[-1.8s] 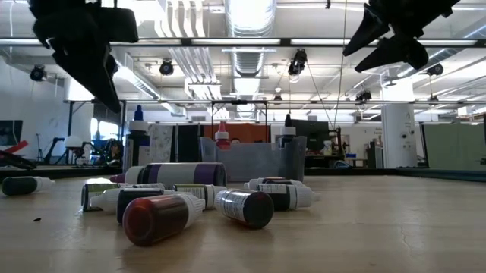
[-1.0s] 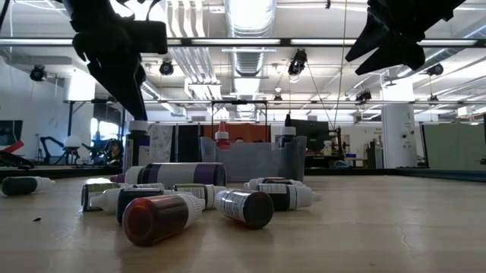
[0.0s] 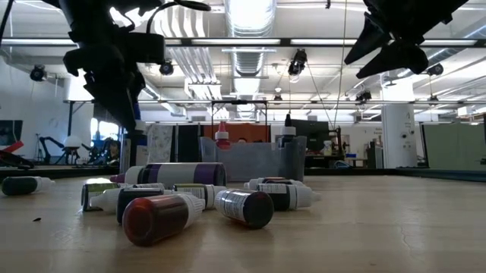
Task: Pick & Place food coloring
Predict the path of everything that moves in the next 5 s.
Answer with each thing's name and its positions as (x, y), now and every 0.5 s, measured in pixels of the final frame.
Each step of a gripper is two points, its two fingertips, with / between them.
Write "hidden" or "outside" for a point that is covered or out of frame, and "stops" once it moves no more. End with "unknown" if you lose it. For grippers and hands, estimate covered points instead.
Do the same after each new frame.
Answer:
large blue-tipped food coloring bottle: (135, 145) (173, 113) (219, 100) (256, 115) (260, 128) (264, 140) (268, 142) (271, 142) (268, 144) (263, 147) (261, 149)
robot's left gripper: (138, 129)/(134, 130) (146, 119)/(145, 119) (220, 80)/(222, 78) (258, 111)/(259, 111) (251, 122)/(253, 122) (262, 119)/(265, 119) (267, 122)/(271, 121) (274, 117)/(277, 117) (259, 123)/(262, 123) (258, 123)/(264, 124) (256, 104)/(262, 105)

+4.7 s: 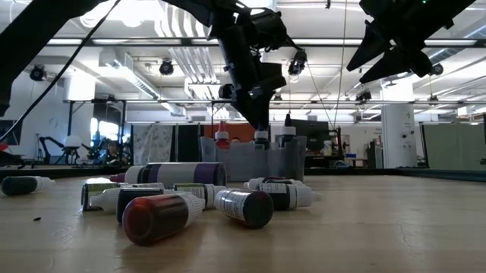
large purple food coloring bottle: (170, 177) (170, 177) (170, 177) (171, 176) (174, 176) (177, 175) (176, 157) (172, 128) (153, 110) (74, 133) (41, 138)
small dark green dropper bottle: (27, 185) (27, 185) (27, 185) (27, 185) (27, 185) (27, 185) (27, 185) (27, 185) (27, 185) (26, 185) (6, 185)
robot's left gripper: (258, 124)/(264, 125) (250, 57)/(254, 56) (140, 105)/(124, 100) (145, 155)/(134, 155) (144, 176)/(133, 177) (140, 188)/(128, 189) (115, 148)/(109, 148) (156, 65)/(156, 63) (134, 95)/(136, 90) (62, 109)/(64, 106) (25, 110)/(26, 109)
robot's right gripper: (348, 71)/(360, 81) (350, 73)/(362, 83) (355, 82)/(367, 91) (356, 85)/(368, 95) (356, 85)/(368, 95) (357, 85)/(369, 95) (357, 86)/(369, 95) (355, 82)/(365, 95) (339, 54)/(346, 74) (343, 74)/(353, 92) (349, 90)/(360, 107)

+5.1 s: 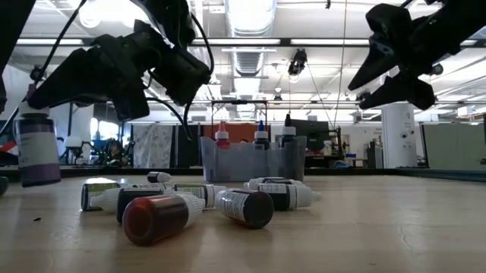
large purple food coloring bottle: (37, 138) (40, 142) (43, 146) (44, 145) (45, 145) (46, 145) (46, 145) (46, 145) (46, 145) (81, 127) (157, 101)
robot's left gripper: (25, 110)/(26, 109) (26, 114)/(27, 113) (32, 114)/(35, 112) (103, 90)/(109, 90) (67, 81)/(72, 73) (42, 87)/(43, 82) (47, 109)/(46, 108) (55, 119)/(55, 119) (57, 124)/(58, 122) (68, 114)/(69, 113) (171, 74)/(174, 72)
robot's right gripper: (349, 91)/(360, 107) (351, 93)/(361, 109) (351, 93)/(361, 109) (351, 93)/(361, 109) (351, 96)/(361, 110) (347, 100)/(358, 113) (347, 104)/(359, 116) (349, 109)/(363, 121) stops

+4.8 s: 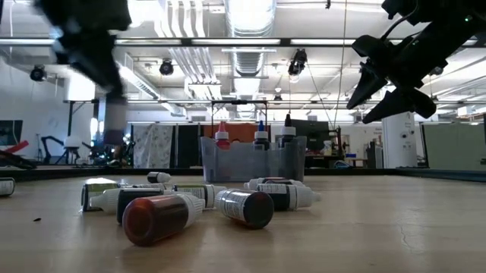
large purple food coloring bottle: (115, 109) (219, 89) (220, 140) (214, 149) (210, 152) (223, 158) (240, 170) (240, 170) (240, 170) (240, 170) (236, 171)
robot's left gripper: (119, 92)/(122, 91) (218, 73)/(220, 71) (226, 119)/(227, 119) (216, 126)/(219, 126) (212, 132)/(216, 132) (209, 122)/(215, 122) (214, 118)/(219, 117) (245, 128)/(247, 128) (254, 146)/(254, 148) (236, 157)/(235, 158) (218, 156)/(217, 156)
robot's right gripper: (348, 110)/(362, 122) (348, 110)/(362, 122) (348, 110)/(362, 122) (349, 110)/(362, 122) (349, 110)/(362, 122) (349, 111)/(363, 123) (350, 112)/(364, 124) (350, 112)/(364, 124) (350, 113)/(364, 125) (353, 118)/(367, 129) (357, 124)/(371, 135)

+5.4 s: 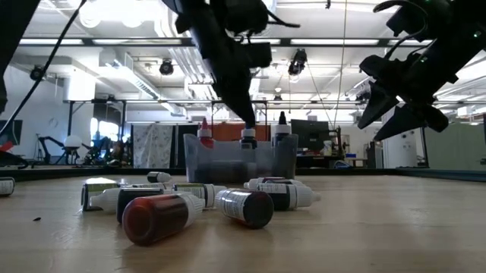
large blue-tipped food coloring bottle: (248, 149) (248, 149) (248, 149) (240, 149) (232, 149) (233, 149) (236, 149) (237, 149) (238, 149) (245, 149) (246, 149)
large purple food coloring bottle: (232, 171) (232, 171) (231, 171) (213, 172) (204, 173) stops
gray plastic caddy: (241, 160) (240, 160) (240, 160) (230, 160) (214, 160) stops
large red food coloring bottle: (205, 149) (205, 149) (204, 149) (197, 149) (185, 149) stops
large black food coloring bottle: (283, 148) (282, 148) (282, 148) (273, 148) (257, 149) (258, 149) (253, 149) (252, 149) stops
robot's left gripper: (252, 124)/(252, 123) (251, 154)/(251, 154) (242, 162)/(242, 163) (224, 170)/(223, 171) (211, 171)/(209, 174) (216, 170)/(214, 173) (228, 144)/(228, 145) (220, 146)/(220, 146) (225, 160)/(225, 162) (222, 172)/(222, 174) (225, 169)/(225, 171)
robot's right gripper: (360, 129)/(375, 140) (360, 130)/(375, 140) (361, 131)/(376, 142) (363, 134)/(378, 144) (368, 141)/(383, 151) (369, 142)/(384, 152) (368, 142)/(384, 152) (365, 139)/(380, 149) stops

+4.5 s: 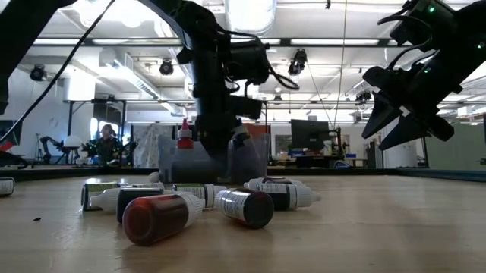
large purple food coloring bottle: (206, 173) (206, 173) (215, 147) (224, 112) (233, 72) (222, 83) (206, 106) (190, 130) (190, 141) (191, 146) (192, 146)
robot's left gripper: (222, 172)/(222, 174) (225, 169)/(225, 171) (229, 150)/(229, 151) (233, 101)/(235, 101) (247, 52)/(250, 50) (222, 77)/(226, 74) (209, 92)/(214, 91) (194, 110)/(200, 109) (195, 124)/(202, 123) (190, 123)/(203, 121) (187, 82)/(199, 80)
robot's right gripper: (364, 138)/(379, 148) (364, 138)/(379, 148) (365, 140)/(380, 149) (366, 140)/(380, 150) (345, 117)/(356, 131) (327, 91)/(335, 109) (312, 96)/(322, 113) (305, 99)/(316, 115) (308, 103)/(319, 119) (311, 107)/(322, 122) (312, 108)/(324, 123)

